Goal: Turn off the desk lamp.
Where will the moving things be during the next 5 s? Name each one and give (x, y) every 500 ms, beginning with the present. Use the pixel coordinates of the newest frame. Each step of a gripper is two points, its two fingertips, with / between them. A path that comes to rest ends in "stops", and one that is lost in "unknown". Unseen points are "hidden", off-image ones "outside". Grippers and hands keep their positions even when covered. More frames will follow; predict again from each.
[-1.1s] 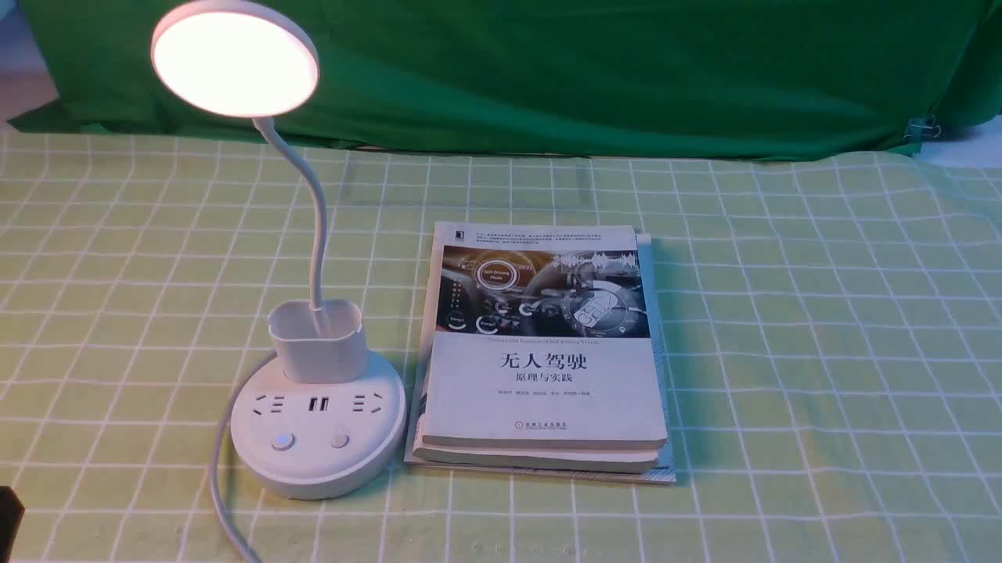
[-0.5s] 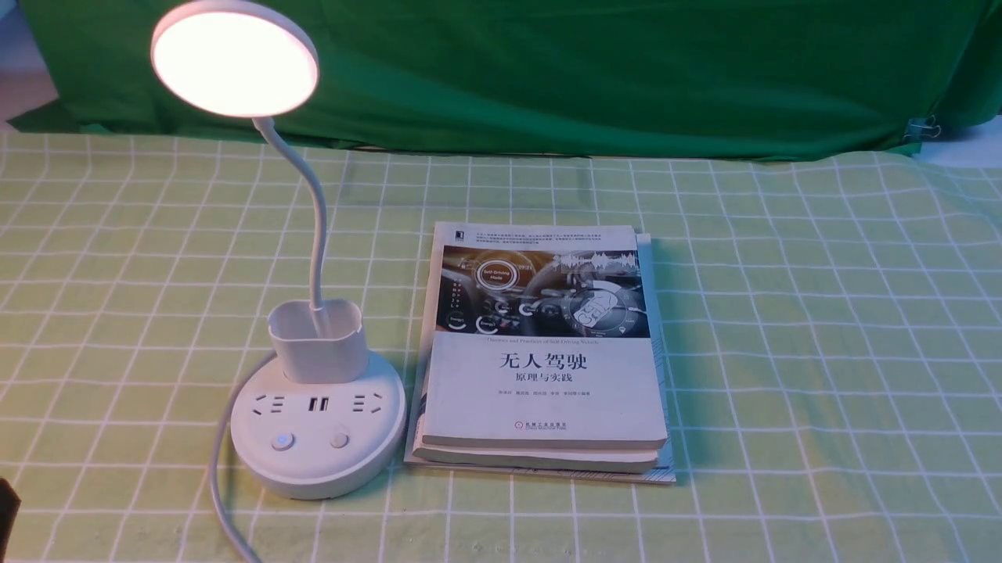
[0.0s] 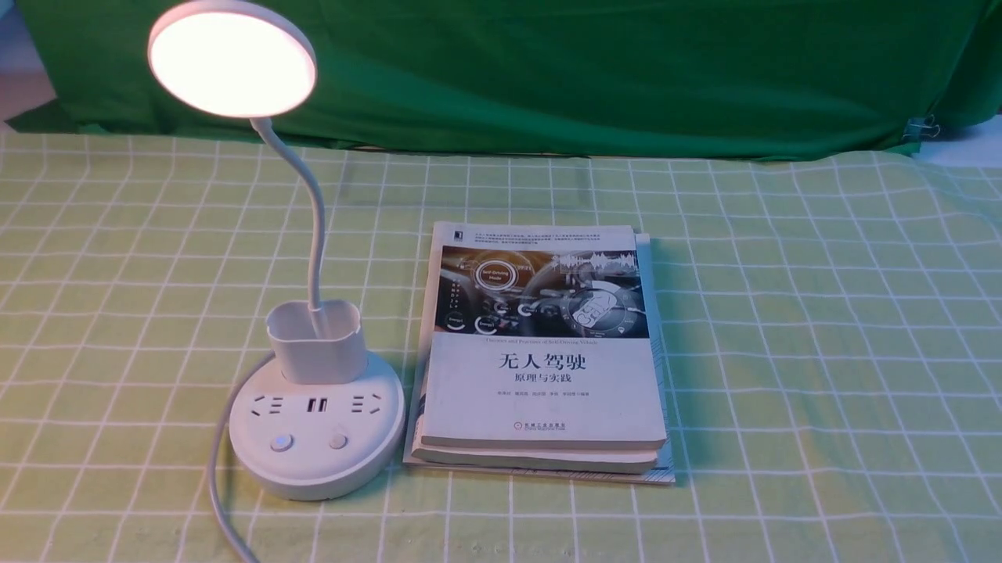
robot's left gripper: outside (113, 454)/(113, 454) (326, 501)/(326, 501) (346, 462)/(346, 462) (343, 428)/(343, 428) (349, 441)/(349, 441) (345, 422)/(345, 422) (346, 442)/(346, 442) (343, 433)/(343, 433) (340, 443)/(340, 443) (257, 430)/(257, 430)

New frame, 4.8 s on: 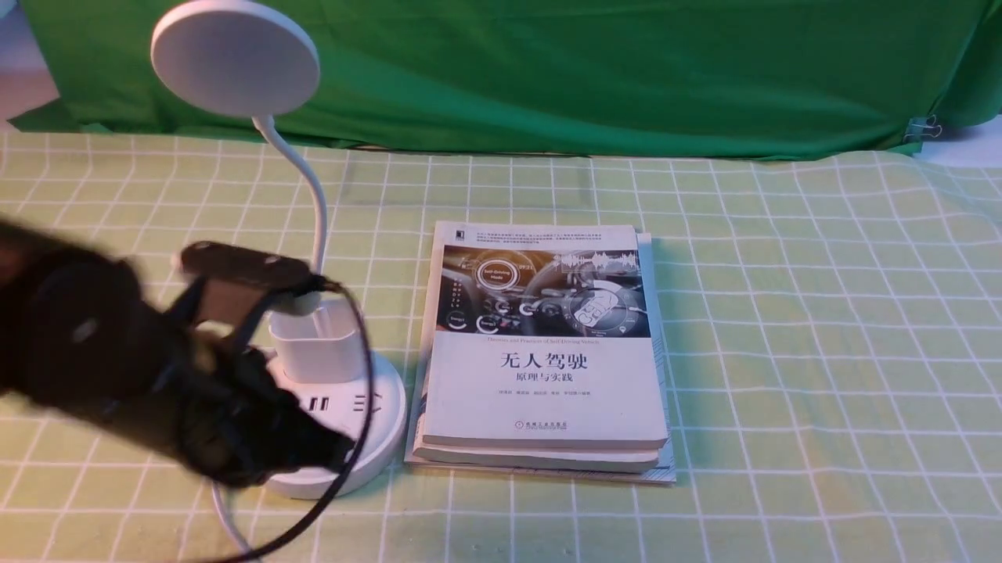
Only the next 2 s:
robot's left gripper: (294, 460)/(294, 460) (185, 414)/(186, 414) (164, 433)/(164, 433) outside outside

